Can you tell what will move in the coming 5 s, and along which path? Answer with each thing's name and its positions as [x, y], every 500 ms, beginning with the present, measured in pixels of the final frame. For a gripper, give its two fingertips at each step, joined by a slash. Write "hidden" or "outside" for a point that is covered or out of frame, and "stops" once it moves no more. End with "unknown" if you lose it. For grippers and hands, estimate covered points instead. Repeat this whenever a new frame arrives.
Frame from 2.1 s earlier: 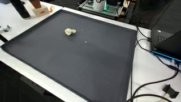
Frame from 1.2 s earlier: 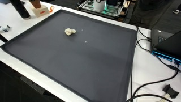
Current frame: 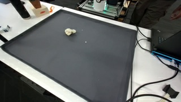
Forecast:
wooden stick: hidden hidden hidden hidden [68, 8] [69, 14] [69, 20] [65, 22] [62, 23] [60, 25] [59, 27]
gripper: outside outside outside outside [67, 3]/[68, 3] [69, 11]/[69, 11] [67, 16]/[67, 16] [64, 17]/[64, 17] [61, 18]/[60, 18] [59, 21]/[58, 21] [59, 22]/[58, 23]

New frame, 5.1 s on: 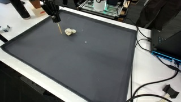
wooden stick: [59, 27] [60, 27] [58, 24] [59, 17] [60, 10] [61, 11] [62, 10] [62, 11] hidden hidden hidden
gripper: [59, 22]/[58, 23] [59, 22]/[58, 23] [57, 20]/[56, 21] [58, 13]/[57, 14] [59, 7]/[59, 8] [60, 7]/[60, 8] [61, 6]/[60, 8] [60, 9]/[60, 10] [60, 12]/[59, 13] [59, 14]/[58, 16] [57, 16]/[57, 18]

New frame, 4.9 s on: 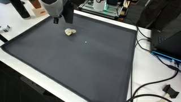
wooden stick: hidden hidden hidden [60, 23] [60, 22] [60, 21] [62, 19] [63, 18] [66, 15] stops
gripper: [57, 16]/[57, 17] [57, 17]/[57, 19] [57, 17]/[57, 19] [58, 19]/[58, 20] [59, 19]/[60, 21] [59, 18]/[60, 20] [61, 17]/[61, 18] [62, 13]/[63, 15] [64, 10]/[65, 11] stops

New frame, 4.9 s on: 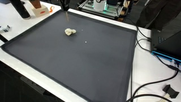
wooden stick: [67, 15] [68, 18] [67, 21] [67, 23] [68, 25] [68, 26] [69, 28] [69, 29] stops
gripper: [65, 10]/[66, 11] [65, 13]/[67, 14] [65, 17]/[66, 17] [65, 19]/[67, 20] [66, 20]/[67, 21] [66, 22]/[68, 22] [66, 24]/[68, 25] [67, 25]/[68, 26] stops

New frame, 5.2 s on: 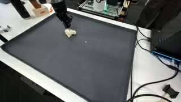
wooden stick: [69, 30] [69, 28] [69, 23] [68, 17] [67, 13] [67, 12] [68, 14] [71, 17] [74, 22] [75, 25] [77, 26]
gripper: [67, 27]/[69, 27] [67, 24]/[68, 24] [66, 19]/[68, 19] [66, 12]/[67, 13] [65, 7]/[66, 7] [64, 6]/[66, 6] [65, 8]/[67, 9] [69, 13]/[70, 13] [70, 18]/[72, 18] [73, 22]/[74, 22] [74, 25]/[75, 24]

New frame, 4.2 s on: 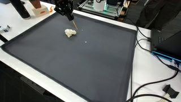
wooden stick: [74, 24] [76, 25] [78, 27] [79, 28] [79, 28] [79, 28] [78, 26] [78, 21] [78, 16] [76, 12] [72, 10]
gripper: [71, 20]/[73, 19] [73, 24]/[75, 23] [75, 25]/[76, 24] [76, 25]/[77, 25] [76, 26]/[77, 25] [76, 25]/[77, 25] [74, 24]/[75, 23] [75, 18]/[76, 17] [75, 11]/[76, 11] [73, 7]/[74, 7] [68, 4]/[69, 5]

